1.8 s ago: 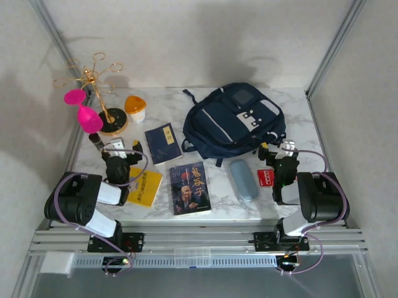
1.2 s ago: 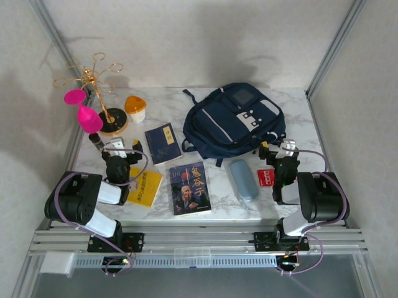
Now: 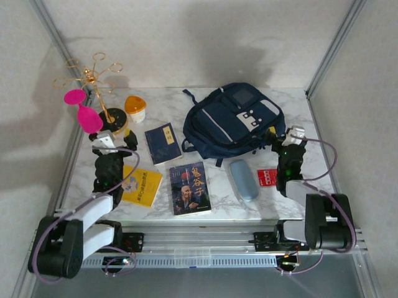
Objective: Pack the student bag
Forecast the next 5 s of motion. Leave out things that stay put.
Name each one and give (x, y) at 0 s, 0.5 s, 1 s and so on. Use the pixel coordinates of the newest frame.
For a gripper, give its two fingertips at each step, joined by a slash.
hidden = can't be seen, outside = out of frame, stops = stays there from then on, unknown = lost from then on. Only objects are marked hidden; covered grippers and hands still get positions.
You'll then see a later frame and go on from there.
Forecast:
navy blue backpack: (233, 120) (233, 120) (233, 120) (233, 120) (228, 119) (224, 118) stops
robot's left gripper: (104, 136)/(127, 129) (109, 130)/(122, 116) (180, 146)/(196, 136) (202, 139)/(218, 131) (182, 120)/(199, 111) (196, 134)/(214, 127) (206, 151)/(223, 147) (222, 156)/(234, 158) (222, 145)/(234, 147) (227, 140)/(232, 140) (223, 142)/(223, 142)
robot's right gripper: (274, 129)/(296, 134) (272, 131)/(286, 145) (260, 138)/(271, 153) (256, 133)/(265, 146) (240, 135)/(245, 144) (244, 138)/(249, 147) (241, 138)/(242, 139) (239, 129)/(239, 130) stops

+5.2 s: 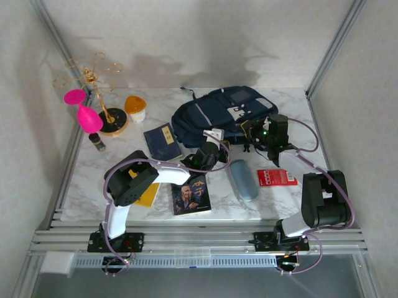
navy blue backpack: (223, 117) (223, 117) (223, 117) (225, 118) (229, 117) (232, 117) (234, 116) (234, 116) (235, 116) (233, 116) (231, 117)
robot's left gripper: (226, 142)/(227, 142) (231, 136)/(239, 138) (230, 133)/(234, 133) (229, 138)/(229, 138) (228, 140)/(229, 140) (236, 134)/(244, 137) (239, 129)/(242, 130) (235, 133)/(235, 133) (227, 136)/(227, 136) (232, 144)/(232, 144) (232, 148)/(232, 148)
robot's right gripper: (242, 125)/(242, 126) (241, 125)/(242, 125) (241, 124)/(241, 125) (245, 123)/(246, 124) (255, 117)/(256, 118) (250, 117)/(250, 118) (250, 119)/(250, 120) (250, 121)/(250, 122) (254, 119)/(254, 120) (253, 112)/(258, 122) (237, 125)/(244, 143)

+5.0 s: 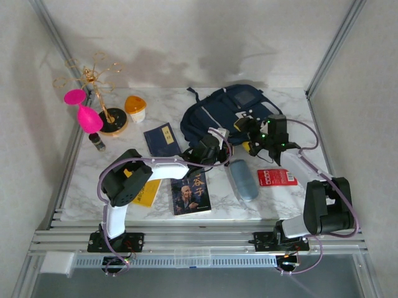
navy blue backpack: (231, 117) (231, 118) (234, 119) (235, 119) (237, 119) (237, 120) (234, 121) (231, 121) (227, 122) (223, 122) (219, 122)
robot's left gripper: (232, 148)/(232, 148) (231, 148)/(231, 148) (225, 148)/(225, 148) (212, 147)/(212, 147) (214, 147)/(214, 147) (209, 147)/(209, 147) (205, 152)/(205, 152) (209, 151)/(209, 151) (211, 150)/(211, 150) (209, 151)/(209, 151) (196, 150)/(196, 150)
robot's right gripper: (236, 126)/(243, 143) (235, 132)/(238, 141) (245, 135)/(245, 135) (255, 127)/(263, 137) (227, 139)/(236, 155) (220, 142)/(222, 143) (241, 138)/(243, 139) (242, 132)/(255, 144) (218, 141)/(228, 159) (218, 146)/(220, 149) (220, 144)/(220, 144)

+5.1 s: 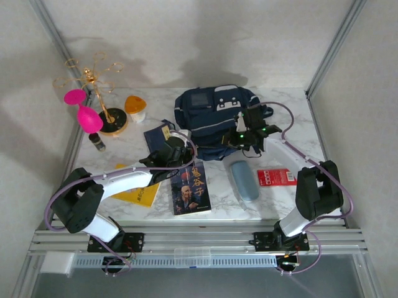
navy blue backpack: (218, 122) (212, 118) (210, 118) stops
robot's left gripper: (194, 149)/(194, 149) (188, 146)/(188, 146) (177, 136)/(177, 136) (171, 135)/(178, 133) (169, 171)/(179, 167) (169, 195)/(181, 191) (171, 195)/(183, 191) (171, 195)/(182, 191) (171, 195)/(182, 191) (171, 194)/(182, 191) (163, 182)/(175, 175)
robot's right gripper: (225, 142)/(225, 143) (231, 135)/(232, 136) (228, 133)/(229, 134) (217, 135)/(229, 139) (210, 155)/(227, 157) (199, 188)/(213, 190) (192, 189)/(207, 192) (189, 186)/(201, 189) (189, 186)/(198, 188) (195, 188)/(197, 188) (194, 185)/(194, 185)

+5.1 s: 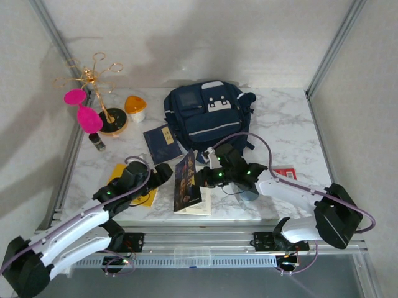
dark book with portrait cover: (190, 185) (185, 160) (186, 150) (186, 149) (189, 148) (193, 146) (198, 137) (208, 120) (211, 120) (219, 120) (258, 115)
robot's left gripper: (158, 177)/(170, 169) (159, 163)/(169, 152) (168, 154)/(173, 145) (172, 148)/(173, 140) (175, 151)/(177, 147) (175, 146)/(176, 144) (181, 134)/(182, 132) (193, 117)/(193, 116) (192, 120)/(193, 119) (193, 123)/(194, 122) (205, 132)/(217, 135)
robot's right gripper: (193, 182)/(193, 182) (195, 150)/(195, 150) (195, 144)/(195, 144) (196, 142)/(196, 142) (199, 144)/(199, 144) (202, 147)/(204, 148) (209, 147)/(216, 155) (214, 137)/(215, 145) (221, 133)/(219, 139) (221, 138)/(221, 139) (263, 127)/(263, 129)

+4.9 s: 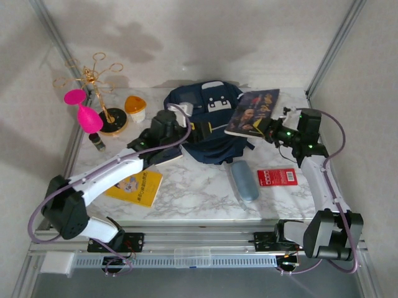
dark book with portrait cover: (252, 114) (279, 120) (277, 123) (276, 125) (274, 127) (270, 130) (268, 131) (268, 132) (263, 132) (239, 134) (213, 127)
robot's left gripper: (199, 126)/(210, 126) (218, 141)/(229, 147) (224, 139)/(231, 144) (225, 140)/(229, 143) (227, 140)/(227, 140) (227, 134)/(227, 134) (227, 139)/(228, 139) (224, 138)/(226, 139) (224, 137)/(224, 137) (220, 96)/(220, 96) (222, 101)/(222, 101)
robot's right gripper: (254, 125)/(255, 127) (274, 129)/(275, 131) (274, 133)/(274, 135) (273, 134)/(274, 136) (272, 135)/(273, 137) (268, 139)/(269, 141) (268, 140)/(269, 142) (268, 141)/(268, 143) (267, 142)/(268, 143) (241, 145)/(242, 147) (214, 135)/(215, 136)

